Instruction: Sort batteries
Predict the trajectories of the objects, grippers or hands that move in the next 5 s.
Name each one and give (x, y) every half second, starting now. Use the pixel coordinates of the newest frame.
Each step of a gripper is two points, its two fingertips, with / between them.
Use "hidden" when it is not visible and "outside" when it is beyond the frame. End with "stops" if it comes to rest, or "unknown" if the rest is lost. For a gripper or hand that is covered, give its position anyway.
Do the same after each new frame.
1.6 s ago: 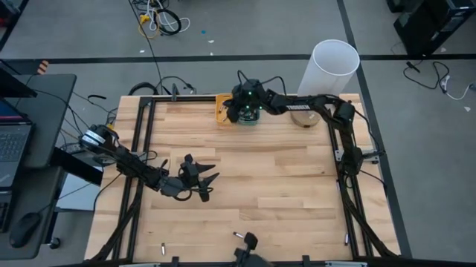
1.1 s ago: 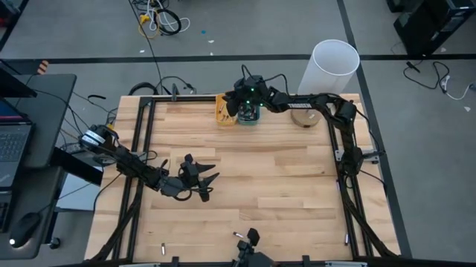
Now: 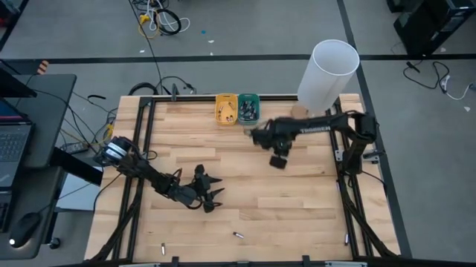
robot's right gripper: (283, 151)/(284, 148) (316, 180)/(317, 173) (335, 192)/(336, 180) (341, 193)/(339, 180) (340, 188)/(339, 181) (327, 189)/(326, 183) (304, 181)/(304, 177) (321, 180)/(325, 173) (316, 183)/(321, 177) (315, 177)/(316, 176) (290, 166)/(290, 166)

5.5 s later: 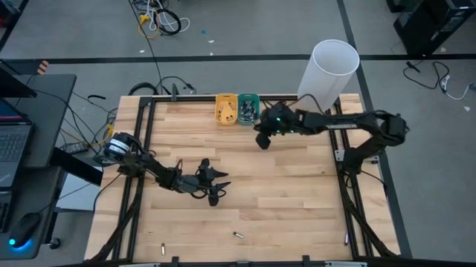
robot's left gripper: (229, 175)/(231, 183) (229, 175)/(231, 183) (229, 176)/(231, 184) (229, 176)/(231, 184) (229, 176)/(231, 184) (229, 180)/(231, 189) (236, 201)/(235, 210) (244, 212)/(242, 222) (246, 226)/(245, 235) (254, 228)/(252, 238) (254, 228)/(252, 238)
robot's right gripper: (255, 129)/(255, 129) (230, 110)/(230, 110) (217, 108)/(217, 107) (217, 104)/(218, 103) (219, 105)/(222, 102) (232, 115)/(235, 110) (269, 155)/(270, 149) (296, 196)/(297, 190) (316, 224)/(319, 218) (337, 240)/(339, 234) (349, 249)/(351, 237)

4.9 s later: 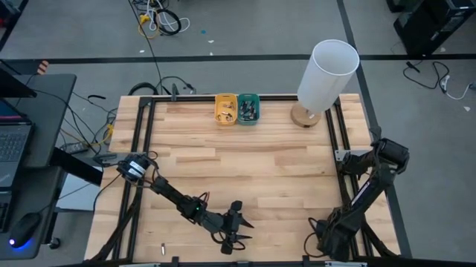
robot's left gripper: (254, 228)/(252, 238) (251, 228)/(250, 238) (251, 226)/(250, 236) (251, 224)/(251, 233) (251, 224)/(250, 233) (251, 224)/(250, 234) (251, 219)/(251, 228) stops
robot's right gripper: (348, 248)/(350, 237) (350, 247)/(354, 235) (350, 243)/(351, 235) (352, 240)/(353, 234) (351, 249)/(347, 234) (353, 257)/(347, 237) (353, 254)/(348, 235) (349, 229)/(345, 214) (344, 236)/(339, 220) (349, 235)/(345, 217) (348, 230)/(344, 219)

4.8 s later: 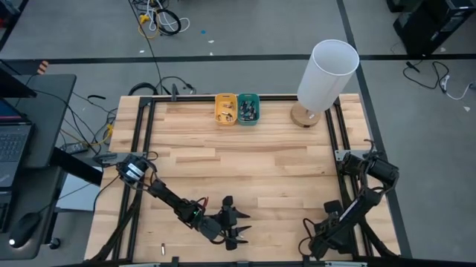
robot's left gripper: (250, 217)/(251, 226) (249, 215)/(250, 225) (249, 213)/(251, 222) (248, 211)/(250, 220) (247, 208)/(249, 217) (237, 203)/(239, 212) (227, 213)/(228, 223) (219, 192)/(222, 201) (224, 179)/(228, 187) (226, 189)/(228, 198) (228, 197)/(229, 206)
robot's right gripper: (351, 234)/(345, 218) (344, 226)/(342, 221) (322, 220)/(321, 217) (340, 220)/(334, 210) (335, 217)/(329, 210) (323, 210)/(322, 209) (266, 196)/(266, 195) (230, 128)/(230, 127) (229, 98)/(230, 97) (223, 103)/(224, 101) (226, 102)/(228, 96)

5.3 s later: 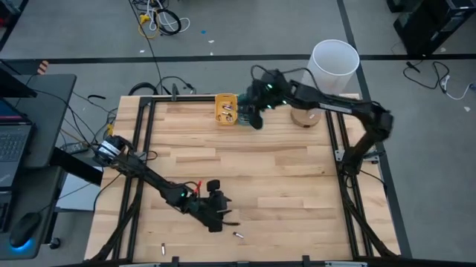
silver and black battery: (238, 235) (238, 235) (238, 235) (244, 219) (247, 187) (248, 155) hidden hidden hidden (227, 105) (227, 105)
robot's left gripper: (232, 200)/(232, 209) (235, 213)/(235, 223) (238, 226)/(235, 236) (240, 228)/(239, 231) (250, 188)/(251, 190) (241, 130)/(242, 132) (224, 109)/(226, 111) (224, 108)/(229, 116) (209, 170)/(212, 179) (181, 221)/(189, 225) (169, 231)/(177, 236)
robot's right gripper: (235, 112)/(236, 106) (256, 145)/(256, 138) (264, 168)/(263, 161) (265, 174)/(265, 167) (272, 177)/(272, 173) (276, 184)/(276, 181) (276, 186)/(276, 184) (280, 191)/(279, 188) (282, 191)/(281, 189) (280, 190)/(280, 188) (278, 185)/(277, 182)

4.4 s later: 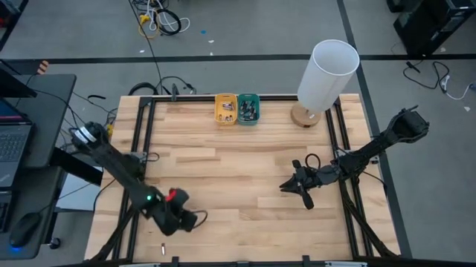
robot's left gripper: (188, 212)/(195, 217) (171, 231)/(179, 234) (163, 243)/(165, 251) (174, 250)/(179, 252) (162, 248)/(168, 251) (162, 248)/(172, 251) (160, 249)/(168, 252) (164, 245)/(165, 245) (181, 218)/(183, 218) (211, 168)/(212, 169) (233, 119)/(234, 120)
robot's right gripper: (280, 190)/(280, 188) (279, 187)/(278, 184) (276, 179)/(275, 176) stops

